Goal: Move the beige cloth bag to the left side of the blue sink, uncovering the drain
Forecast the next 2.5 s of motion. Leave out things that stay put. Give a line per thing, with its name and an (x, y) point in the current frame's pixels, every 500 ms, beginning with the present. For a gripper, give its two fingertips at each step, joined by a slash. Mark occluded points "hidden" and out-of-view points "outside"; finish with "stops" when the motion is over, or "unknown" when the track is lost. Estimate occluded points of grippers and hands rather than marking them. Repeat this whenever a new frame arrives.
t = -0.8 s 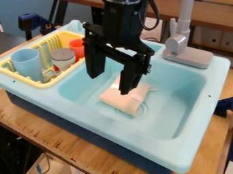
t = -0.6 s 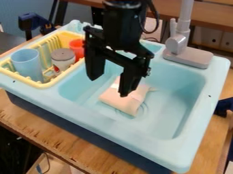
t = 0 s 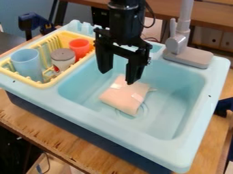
beige cloth bag: (126, 96) (126, 96) (126, 96) (125, 98) (113, 106) (111, 107)
black robot gripper: (105, 72)/(131, 84) (110, 74)/(134, 83) (112, 79)/(135, 89) (112, 89)/(133, 101) (99, 100)/(120, 112) (89, 98)/(114, 110)

